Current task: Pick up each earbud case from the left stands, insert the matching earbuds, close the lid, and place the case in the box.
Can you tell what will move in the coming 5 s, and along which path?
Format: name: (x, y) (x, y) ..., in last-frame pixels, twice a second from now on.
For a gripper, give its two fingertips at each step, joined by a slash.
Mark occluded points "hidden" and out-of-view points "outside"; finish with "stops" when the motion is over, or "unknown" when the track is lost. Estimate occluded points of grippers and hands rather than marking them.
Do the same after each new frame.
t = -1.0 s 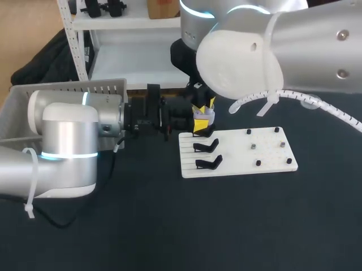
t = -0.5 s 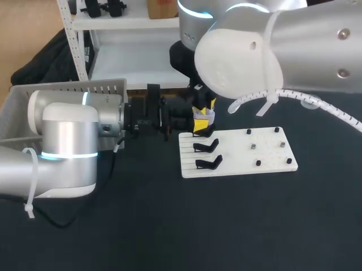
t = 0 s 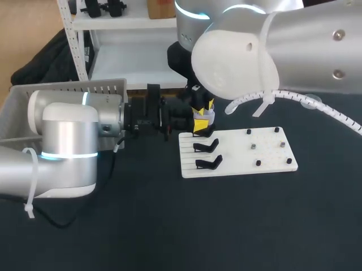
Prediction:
purple earbud case: (204, 115) (204, 115) (204, 115) (204, 115) (204, 115) (204, 115) (204, 115) (204, 115) (204, 116) (204, 116) (163, 97)
robot's left gripper: (206, 116)/(207, 122) (206, 116)/(207, 122) (206, 117)/(207, 123) (206, 116)/(207, 122) (206, 116)/(207, 122) (206, 116)/(207, 122) (206, 116)/(207, 122) (206, 116)/(207, 122) (206, 116)/(207, 122) (206, 116)/(207, 122) (174, 96)/(175, 102)
robot's right gripper: (202, 112)/(206, 108) (201, 113)/(205, 109) (200, 114)/(204, 110) (198, 114)/(205, 108) (198, 110)/(204, 104) (199, 80)/(208, 76) (208, 91)/(216, 88) (209, 102)/(218, 99) (209, 105)/(218, 103) (226, 92)/(240, 91) (240, 106)/(272, 109)

